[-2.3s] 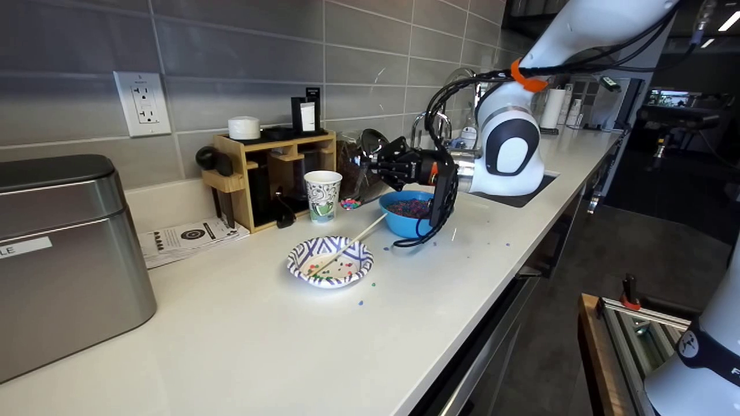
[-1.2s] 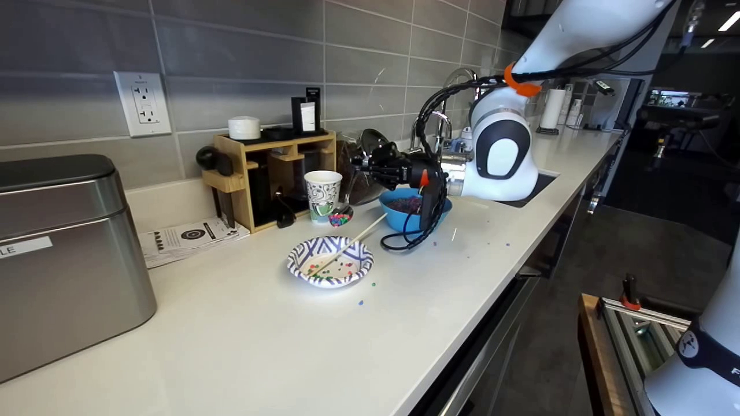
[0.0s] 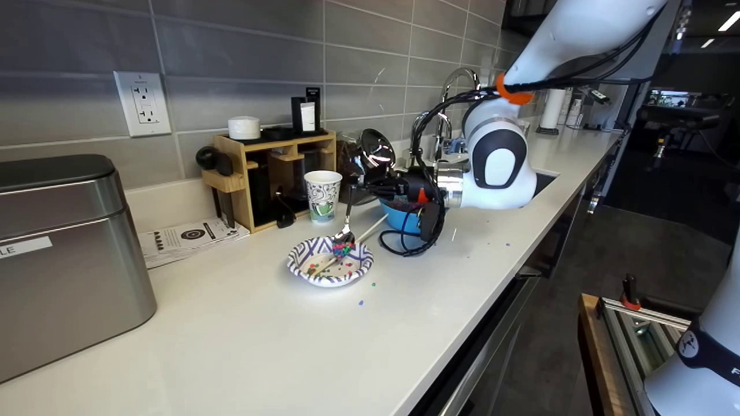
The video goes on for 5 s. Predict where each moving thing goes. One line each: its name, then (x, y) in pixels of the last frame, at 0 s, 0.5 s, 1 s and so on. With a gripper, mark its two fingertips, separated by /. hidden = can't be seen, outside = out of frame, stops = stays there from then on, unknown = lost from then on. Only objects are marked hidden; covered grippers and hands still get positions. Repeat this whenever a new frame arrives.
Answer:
metal spoon: (347, 216) (340, 221) (335, 228) (333, 231) (336, 229) (340, 225) (345, 211) (368, 165) (385, 133) (388, 128) (392, 122)
spoonful of colorful beads: (342, 248) (336, 258) (330, 265) stops
gripper: (347, 184)/(347, 184) (339, 185)/(339, 185) (329, 190)/(329, 190) (327, 189)/(327, 189) (330, 187)/(330, 187) (335, 181)/(335, 181) (340, 169)/(340, 169) (370, 125)/(370, 125) (401, 87)/(401, 87) stops

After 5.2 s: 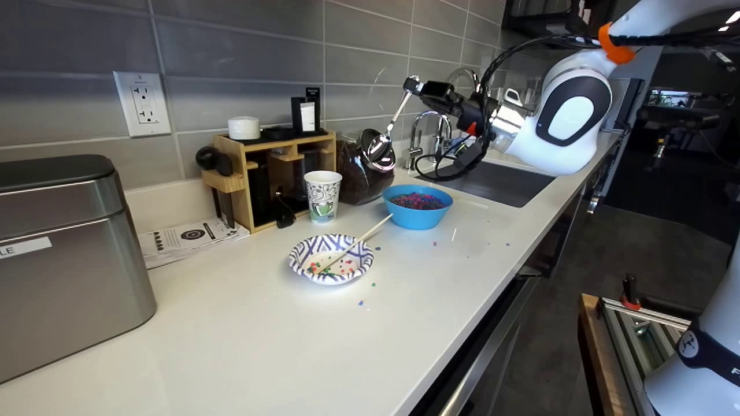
metal spoon: (393, 120) (407, 126) (420, 130) (427, 131) (430, 136) (434, 140) (436, 144) (440, 145) (439, 153) (435, 160) (425, 165)
gripper: (404, 84)/(404, 84) (414, 98)/(414, 98) (427, 95)/(427, 95) (435, 99)/(435, 99) (438, 104)/(438, 104) (435, 110)/(435, 110) (434, 113)/(434, 113) (441, 114)/(441, 114) (442, 122)/(442, 122) (437, 130)/(437, 130) (426, 135)/(426, 135)

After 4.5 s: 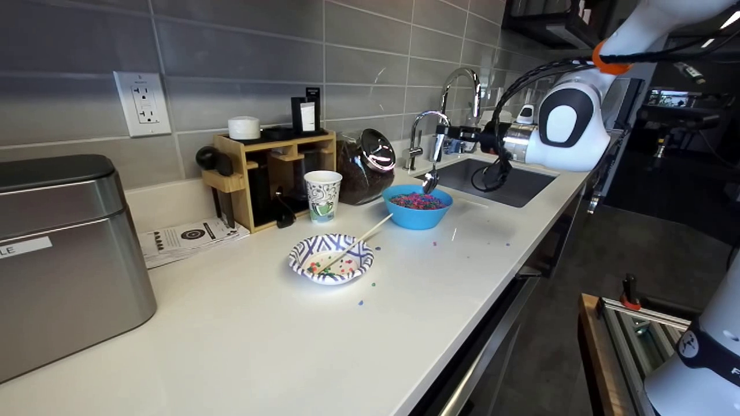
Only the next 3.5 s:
metal spoon: (435, 161) (425, 166) (421, 171) stops
gripper: (437, 130)/(436, 130) (425, 136)/(425, 136) (419, 142)/(419, 142) (418, 147)/(418, 147) (416, 147)/(416, 147) (417, 154)/(411, 155) (424, 154)/(410, 157) (433, 144)/(418, 147)

